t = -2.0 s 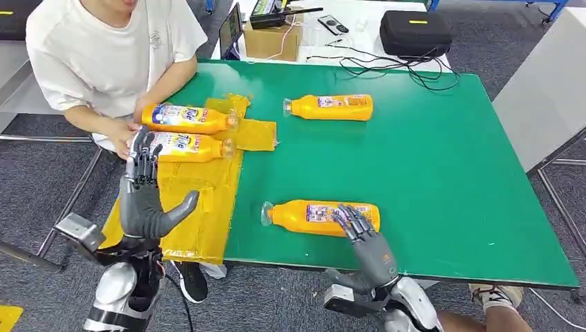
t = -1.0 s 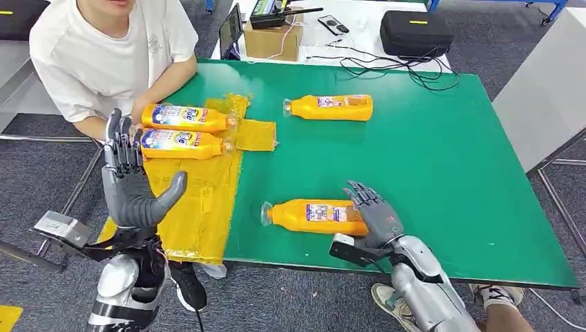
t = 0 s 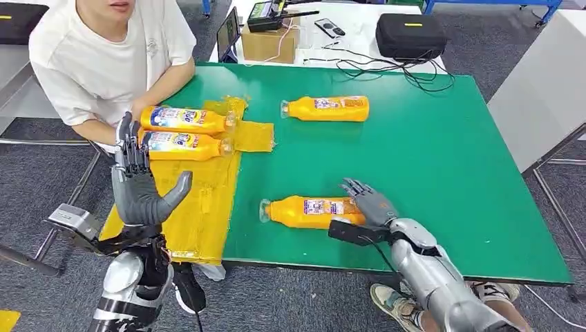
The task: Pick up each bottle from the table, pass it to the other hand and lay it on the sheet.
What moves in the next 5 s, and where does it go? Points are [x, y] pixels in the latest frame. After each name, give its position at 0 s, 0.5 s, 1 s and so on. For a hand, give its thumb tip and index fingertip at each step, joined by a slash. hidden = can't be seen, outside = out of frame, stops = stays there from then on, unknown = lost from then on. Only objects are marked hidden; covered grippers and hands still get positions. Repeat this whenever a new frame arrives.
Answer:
orange detergent bottle: [320, 213] [320, 210] [315, 206] [331, 183] [339, 167] [322, 180] [300, 203] [277, 226] [272, 234] [271, 238] [245, 224]
left robot hand: [189, 172]/[147, 136] [200, 182]/[167, 144] [193, 183]/[156, 154] [197, 205]/[165, 174] [237, 234]/[214, 194] [268, 248]/[247, 196] [283, 254]/[258, 189] [297, 260]/[270, 183] [296, 262]/[267, 193] [290, 263]/[261, 206] [255, 246]/[239, 197]
right robot hand: [335, 228]/[342, 185] [345, 231]/[342, 191] [340, 235]/[339, 196] [339, 223]/[356, 185] [334, 214]/[364, 178] [320, 225]/[347, 189] [303, 242]/[323, 207] [286, 260]/[300, 225] [287, 269]/[289, 222] [293, 275]/[282, 214] [294, 272]/[284, 215]
human hand on the left: [137, 131]/[134, 153] [140, 142]/[141, 161] [139, 144]/[141, 161] [138, 143]/[144, 160] [137, 143]/[146, 160] [136, 142]/[146, 160] [136, 142]/[146, 160] [136, 142]/[146, 160] [132, 151]/[138, 167] [126, 161]/[129, 174] [128, 162]/[128, 177]
human hand on the right: [144, 111]/[134, 127] [146, 113]/[136, 128] [145, 113]/[135, 128] [144, 112]/[134, 127] [144, 111]/[134, 127] [144, 111]/[133, 127] [143, 111]/[133, 128] [143, 112]/[132, 128] [142, 114]/[128, 131] [141, 117]/[124, 135] [142, 116]/[129, 132]

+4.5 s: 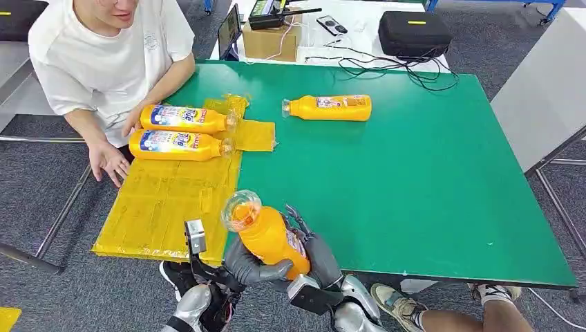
orange detergent bottle: [271, 238] [245, 224] [218, 210] [204, 199] [207, 194] [210, 192] [208, 194] [207, 194] [207, 194] [190, 184] [168, 169]
orange detergent bottle: [331, 108] [331, 108] [331, 108] [331, 109] [333, 110] [333, 110] [332, 108] [330, 150] [327, 192] [324, 216] [322, 211]
left robot hand: [290, 263]/[261, 206] [255, 246]/[239, 197] [221, 229]/[217, 188] [205, 216]/[211, 181] [218, 210]/[231, 178] [218, 217]/[233, 173] [244, 203]/[242, 149] [248, 210]/[233, 163] [252, 218]/[223, 176] [256, 220]/[219, 181] [259, 217]/[222, 179]
right robot hand: [293, 275]/[282, 214] [294, 272]/[284, 215] [295, 269]/[286, 217] [295, 263]/[286, 214] [294, 252]/[283, 205] [294, 249]/[284, 205] [299, 250]/[291, 207] [311, 247]/[311, 201] [322, 244]/[330, 195] [328, 238]/[340, 188] [327, 231]/[337, 184]
human hand on the left: [126, 161]/[129, 174] [128, 162]/[128, 177] [131, 162]/[128, 180] [133, 163]/[128, 182] [136, 164]/[131, 182] [59, 116]/[62, 130] [300, 94]/[316, 86] [261, 128]/[268, 133] [222, 163]/[220, 179] [183, 175]/[176, 196] [166, 156]/[158, 172]
human hand on the right: [141, 117]/[124, 135] [142, 116]/[129, 132] [143, 114]/[133, 130] [145, 113]/[138, 128] [149, 112]/[143, 128] [147, 116]/[136, 134] [148, 112]/[141, 126] [147, 112]/[139, 126] [146, 113]/[137, 126] [145, 112]/[135, 125] [159, 106]/[151, 116]

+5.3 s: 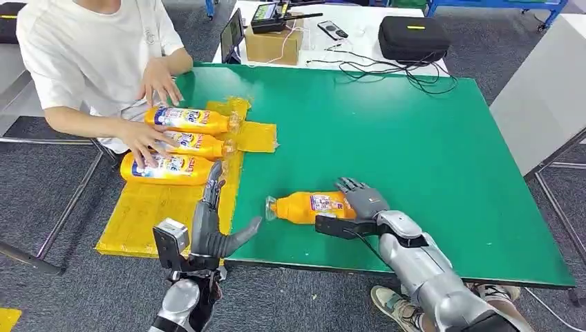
orange detergent bottle: [322, 208] [319, 207] [321, 196] [365, 168] [302, 197] [238, 227] [228, 223] [227, 219] [223, 205] [219, 183] [216, 207]
left robot hand: [260, 218]/[223, 180] [256, 216]/[221, 182] [234, 208]/[204, 180] [245, 233]/[220, 190] [262, 243]/[237, 189] [278, 252]/[255, 188] [265, 243]/[246, 194] [256, 240]/[241, 192] [241, 227]/[231, 179] [222, 208]/[219, 161] [224, 227]/[227, 187]
right robot hand: [330, 228]/[336, 184] [338, 230]/[336, 193] [324, 227]/[340, 192] [345, 200]/[383, 176] [306, 229]/[320, 190] [267, 259]/[257, 204] [260, 262]/[248, 203] [262, 267]/[248, 203] [273, 266]/[259, 202] [286, 261]/[274, 200] [296, 257]/[281, 195]
human hand on the left: [176, 144]/[165, 160] [167, 146]/[160, 160] [147, 152]/[146, 171] [126, 146]/[132, 167] [133, 136]/[135, 153] [139, 126]/[137, 139] stops
human hand on the right: [181, 98]/[175, 105] [181, 104]/[173, 111] [162, 75]/[155, 79] [124, 9]/[122, 3] [127, 10]/[121, 6] [129, 11]/[120, 9] [130, 11]/[126, 2] [130, 12]/[126, 2] [128, 17]/[123, 6] [124, 23]/[119, 10] [124, 31]/[122, 15]

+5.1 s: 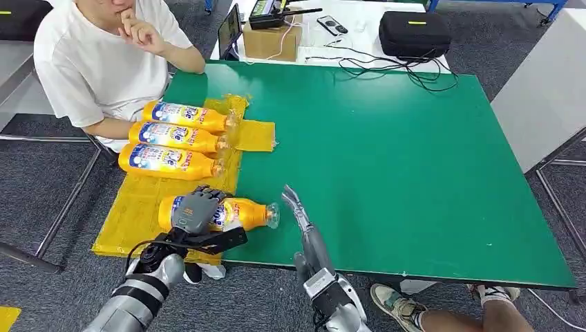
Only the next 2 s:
orange detergent bottle: [216, 215] [225, 207] stops
left robot hand: [225, 233]/[230, 194] [231, 229]/[242, 185] [250, 223]/[247, 168] [269, 217]/[252, 151] [284, 212]/[256, 138]
right robot hand: [298, 256]/[282, 194] [302, 249]/[285, 190] [308, 247]/[307, 185] [313, 246]/[329, 179] [318, 244]/[346, 175]

